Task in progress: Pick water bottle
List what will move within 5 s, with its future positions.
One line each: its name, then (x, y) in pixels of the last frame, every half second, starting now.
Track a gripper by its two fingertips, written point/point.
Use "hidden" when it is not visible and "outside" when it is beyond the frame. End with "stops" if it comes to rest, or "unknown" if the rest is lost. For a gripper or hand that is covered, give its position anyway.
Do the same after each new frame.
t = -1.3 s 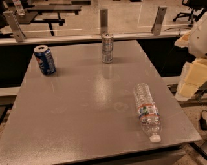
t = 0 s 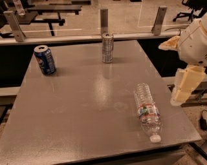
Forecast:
clear plastic water bottle: (148, 112) (148, 112) (148, 112) (148, 112) (148, 112) (148, 112) (146, 109) (142, 105) (139, 94) (136, 80) (134, 71)
robot gripper: (159, 48)/(173, 104) (143, 55)/(173, 108) (131, 64)/(177, 113) (124, 82)/(182, 120) (118, 96)/(180, 125) (114, 99)/(174, 124) (117, 102)/(165, 122) (125, 105)/(155, 117) (125, 96)/(148, 108) (121, 82)/(143, 98) (117, 71)/(139, 90)

